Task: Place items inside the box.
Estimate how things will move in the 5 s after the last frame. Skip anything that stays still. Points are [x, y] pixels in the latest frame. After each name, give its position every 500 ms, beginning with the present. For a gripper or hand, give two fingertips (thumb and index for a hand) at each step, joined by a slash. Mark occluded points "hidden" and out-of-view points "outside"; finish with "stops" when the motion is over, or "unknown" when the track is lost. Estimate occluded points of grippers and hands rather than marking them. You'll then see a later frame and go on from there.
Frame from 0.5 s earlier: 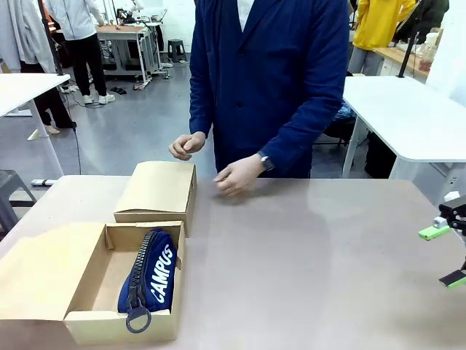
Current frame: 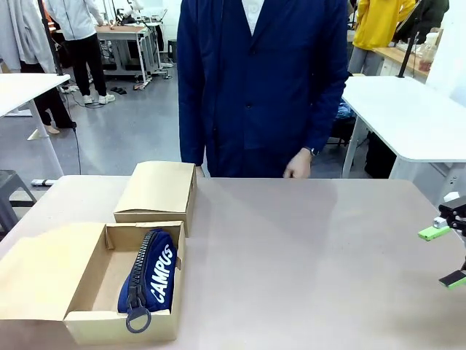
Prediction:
cardboard box with hinged lid: [90, 281] [90, 281] [90, 281] [90, 281] [90, 281] [90, 281] [90, 281] [90, 278] [92, 273] [112, 270] [130, 278]
hand on the left: [204, 182]/[197, 190] outside outside outside outside outside [218, 193]/[211, 202] [219, 192]/[213, 201] [222, 189]/[215, 199] stops
hand on the right: [285, 178]/[291, 186] [294, 183]/[299, 192] [303, 189]/[308, 197] [305, 190]/[309, 199] [305, 190]/[310, 199] [314, 191]/[319, 200] [314, 190]/[319, 199] [314, 190]/[319, 199] stops
robot's left gripper: outside [19, 156]/[43, 161] [23, 186]/[39, 158] [22, 194]/[38, 167] outside outside outside/[10, 242] outside/[17, 224] outside/[16, 197] [37, 220]/[60, 186] [102, 225]/[118, 192]

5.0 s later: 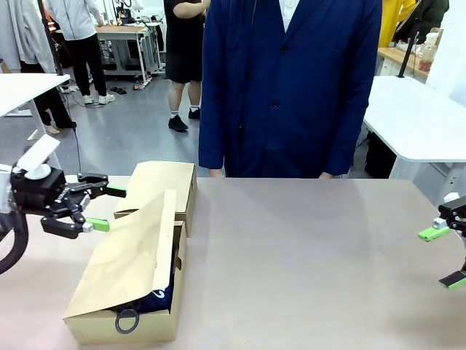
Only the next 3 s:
robot's left gripper: [102, 225]/[118, 192] [120, 249]/[138, 217] [123, 270]/[142, 238] [117, 263]/[136, 231] [25, 241]/[63, 225] [12, 211]/[42, 223] [11, 209]/[45, 217]

